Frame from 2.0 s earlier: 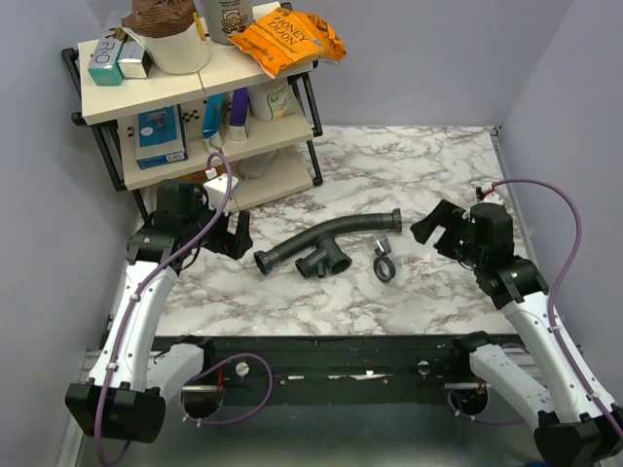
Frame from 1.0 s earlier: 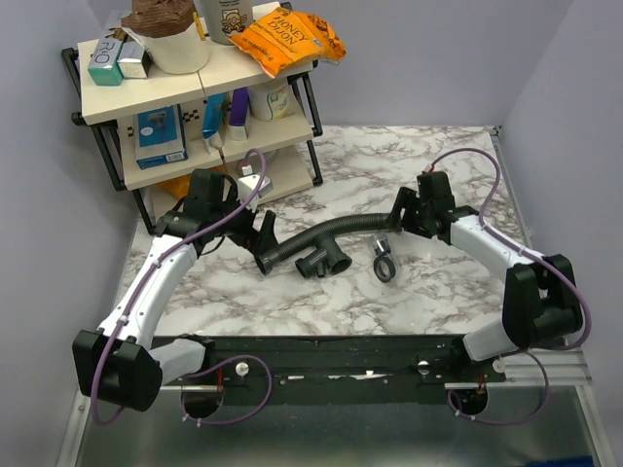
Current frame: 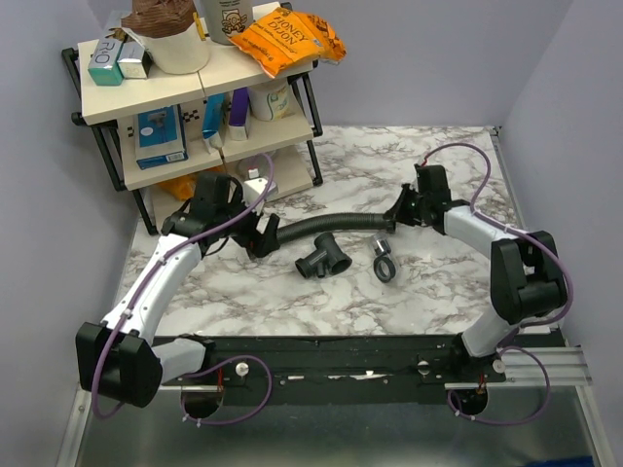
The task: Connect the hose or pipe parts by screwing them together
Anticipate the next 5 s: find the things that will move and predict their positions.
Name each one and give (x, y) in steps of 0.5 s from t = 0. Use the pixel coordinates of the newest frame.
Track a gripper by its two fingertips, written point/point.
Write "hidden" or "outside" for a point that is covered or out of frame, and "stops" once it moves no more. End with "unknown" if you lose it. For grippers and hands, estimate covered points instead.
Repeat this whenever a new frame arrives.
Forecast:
grey corrugated hose: (321, 225) (295, 233) (268, 282) (264, 283) (261, 280) (259, 277) (257, 274) (254, 272) (259, 257) (283, 223) (286, 238)
robot's left gripper: (260, 226)/(281, 245) (293, 214)/(310, 239) (321, 238)/(332, 264) (327, 244)/(334, 271) (328, 250)/(332, 278) (332, 241)/(336, 268) (331, 244)/(334, 263) (326, 248)/(327, 262) (319, 220)/(323, 234) (333, 160)/(342, 172) (331, 171)/(339, 182)
robot's right gripper: (389, 218)/(389, 218) (366, 207)/(366, 207) (340, 242)/(340, 242) (333, 247)/(333, 247) (327, 244)/(327, 244) (326, 239)/(326, 239) (324, 242)/(324, 242) (320, 245)/(333, 236) (346, 262)/(360, 247) (311, 244)/(331, 224) (285, 221)/(305, 197)

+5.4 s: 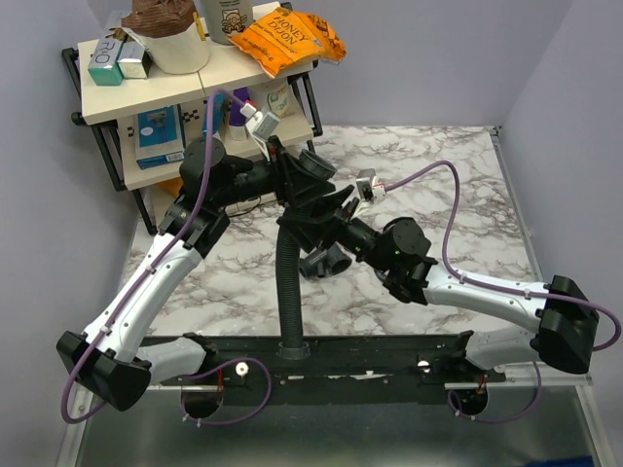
grey corrugated hose: (289, 251) (295, 253) (300, 255) (301, 258) (300, 258) (316, 234) (350, 251) (368, 248) stops
clear connector with grey ring nut: hidden hidden (383, 259) (383, 259) hidden hidden hidden hidden (420, 250) stops
robot's left gripper: (328, 176)/(334, 185) (324, 175)/(329, 183) (322, 177)/(329, 189) (320, 181)/(326, 190) (318, 183)/(324, 192) (288, 153)/(293, 163) (249, 167)/(249, 167) (257, 206)/(258, 208) (259, 217)/(271, 234) (261, 215)/(273, 225) (269, 212)/(281, 208)
robot's right gripper: (280, 217)/(293, 200) (281, 218)/(287, 209) (287, 224)/(294, 214) (286, 228)/(293, 218) (283, 234)/(290, 223) (294, 245)/(317, 227) (337, 245)/(367, 233) (329, 234)/(361, 225) (341, 221)/(370, 218) (355, 235)/(373, 232) (356, 240)/(370, 238)

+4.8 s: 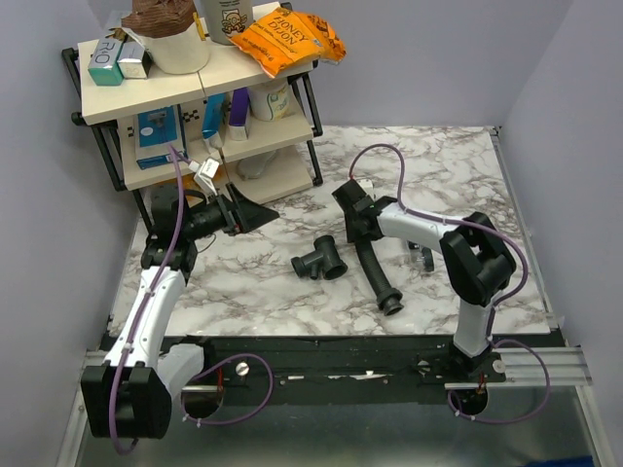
grey corrugated hose: (367, 251) (368, 254) (369, 260) (365, 260) (348, 259) (337, 290) (324, 290) (322, 288) (312, 291) (307, 297) (311, 301)
robot's left gripper: (266, 214)/(278, 213) (269, 210)/(280, 203) (269, 212)/(280, 203) (271, 213)/(281, 203) (287, 219)/(292, 206) (292, 241)/(297, 227) (288, 253)/(294, 238) (286, 260)/(293, 241) (285, 259)/(292, 239) (283, 252)/(287, 240) (279, 254)/(286, 236)
robot's right gripper: (357, 238)/(371, 236) (355, 242)/(369, 241) (353, 250)/(371, 248) (361, 254)/(376, 251) (326, 259)/(341, 252) (315, 283)/(329, 281) (298, 278)/(314, 278) (297, 276)/(313, 277) (287, 283)/(301, 283) (281, 292)/(296, 291) (293, 294)/(306, 294)

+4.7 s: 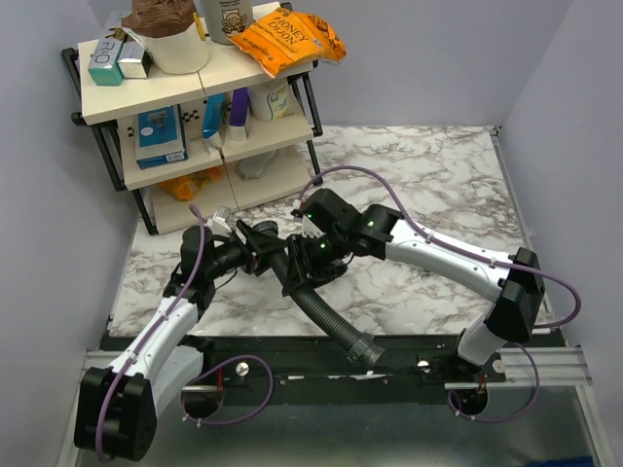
grey corrugated hose: (307, 300) (314, 302) (314, 304) (309, 306) (306, 306) (302, 307) (301, 307) (301, 308) stops
robot's left gripper: (283, 253)/(287, 241) (279, 255)/(285, 235) (278, 255)/(285, 236) (278, 255)/(285, 235) (274, 256)/(283, 236) (273, 255)/(281, 235) (274, 250)/(279, 236) (272, 249)/(278, 232) (272, 249)/(278, 232) (272, 247)/(278, 233) (273, 242)/(278, 229)
robot's right gripper: (286, 294)/(300, 293) (293, 294)/(307, 294) (291, 295)/(304, 294) (285, 299)/(298, 298) (282, 298)/(296, 297) (280, 302)/(294, 302) (281, 304)/(295, 304) (282, 305)/(295, 304) (282, 306)/(295, 305) (282, 306)/(295, 305) (282, 318)/(295, 312)

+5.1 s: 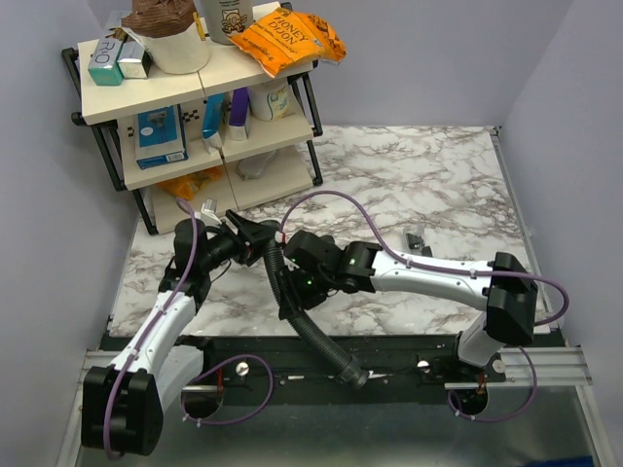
grey corrugated hose: (297, 311) (287, 276) (268, 241) (252, 243) (248, 251) (248, 256) stops
grey tee pipe fitting: (320, 260) (320, 260) (320, 260) (322, 260) (327, 260) (351, 263) (363, 261) (363, 263) (363, 273) (362, 282) (361, 287)
robot's left gripper: (273, 241)/(278, 227) (267, 194)/(272, 188) (251, 165)/(259, 170) (248, 184)/(257, 194) (248, 200)/(258, 215) (250, 202)/(259, 216) (251, 203)/(259, 218) stops
robot's right gripper: (283, 317)/(296, 311) (283, 307)/(306, 293) (327, 273)/(356, 266) (326, 267)/(356, 264) (328, 266)/(356, 261) (363, 271)/(391, 263) (349, 252)/(380, 246) (341, 264)/(362, 261) (344, 284)/(361, 280) (348, 294)/(373, 285) (358, 301)/(378, 293)

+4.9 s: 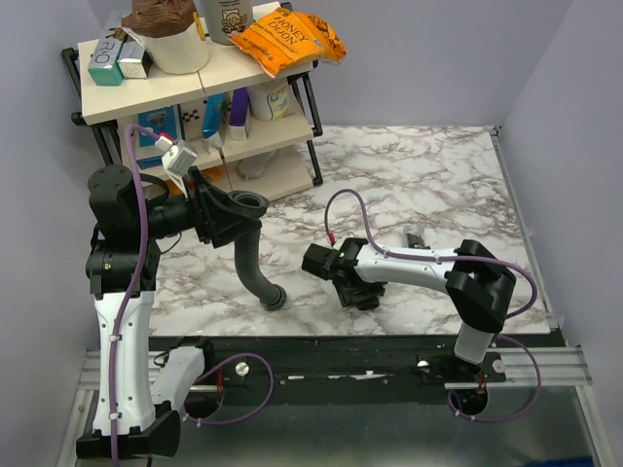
grey corrugated hose: (251, 257) (251, 251) (253, 246) (260, 273) (270, 281) stops
grey tee pipe fitting: (362, 289) (355, 278) hidden hidden (281, 200) (265, 206) (251, 211) (251, 210) (250, 208) (257, 207) (265, 205)
robot's left gripper: (252, 206)/(260, 220) (252, 206)/(261, 221) (252, 193)/(259, 214) (262, 232)/(266, 265) (270, 239)/(274, 270) (271, 231)/(276, 262) (271, 233)/(275, 263) (270, 234)/(274, 266) (271, 235)/(274, 267) (272, 234)/(276, 263) (273, 233)/(278, 262)
robot's right gripper: (356, 300)/(377, 293) (361, 300)/(379, 292) (325, 225)/(347, 219) (334, 215)/(342, 187) (288, 252)/(285, 218) (270, 257)/(265, 225) (260, 258)/(256, 228) (259, 258)/(255, 228) (256, 254)/(253, 225) (258, 253)/(256, 224) (264, 251)/(265, 223)

